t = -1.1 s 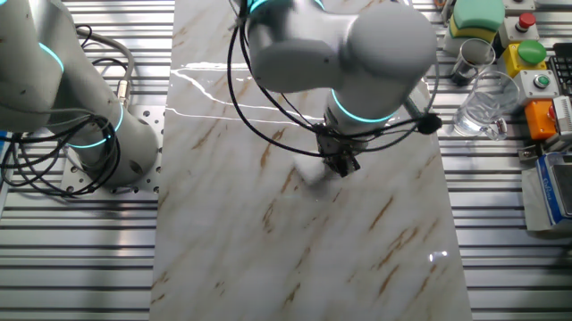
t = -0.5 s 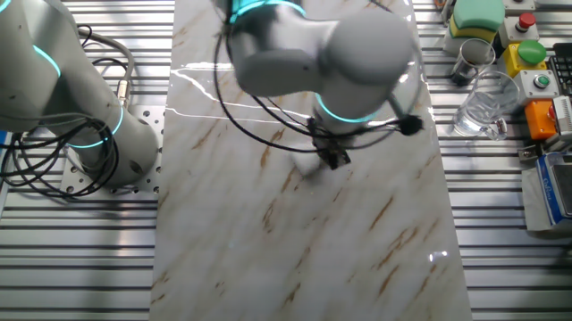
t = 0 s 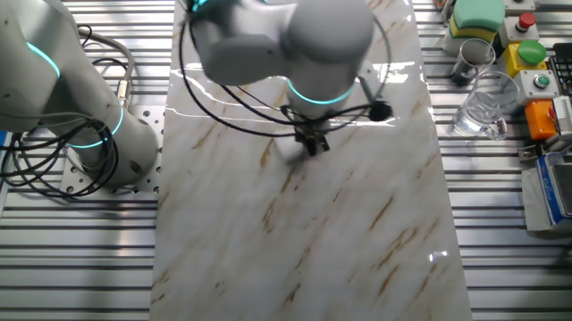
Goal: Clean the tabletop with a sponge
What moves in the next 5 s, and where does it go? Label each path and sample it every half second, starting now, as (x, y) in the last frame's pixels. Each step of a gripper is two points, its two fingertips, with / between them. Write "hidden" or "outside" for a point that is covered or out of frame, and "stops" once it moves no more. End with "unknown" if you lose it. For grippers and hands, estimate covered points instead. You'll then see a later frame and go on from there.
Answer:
white sponge: (298, 143) (290, 134) (298, 129) (314, 136) (330, 154) (332, 176) (328, 177) (328, 162) (327, 146) stops
gripper: (304, 140)/(304, 141) (296, 133)/(296, 134) (306, 130)/(306, 130) (320, 131)/(321, 132) (339, 151)/(339, 151) (339, 174)/(339, 175) (336, 176)/(337, 177) (332, 149)/(332, 150) (325, 132)/(325, 132) (344, 150)/(345, 150) (337, 143)/(337, 143)

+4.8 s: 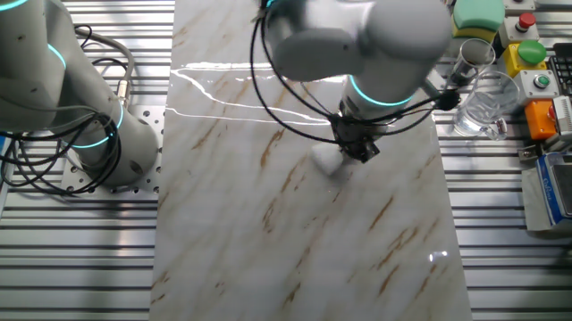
white sponge: (337, 152) (319, 136) (307, 127) stops
gripper: (344, 151)/(344, 151) (321, 132)/(322, 132) (313, 127)/(313, 128) (308, 125)/(319, 140) (316, 133)/(343, 166) (332, 147)/(353, 169) (337, 155)/(344, 162) (340, 158)/(340, 158) (354, 179)/(354, 179) (378, 214)/(378, 214) (379, 217)/(379, 217)

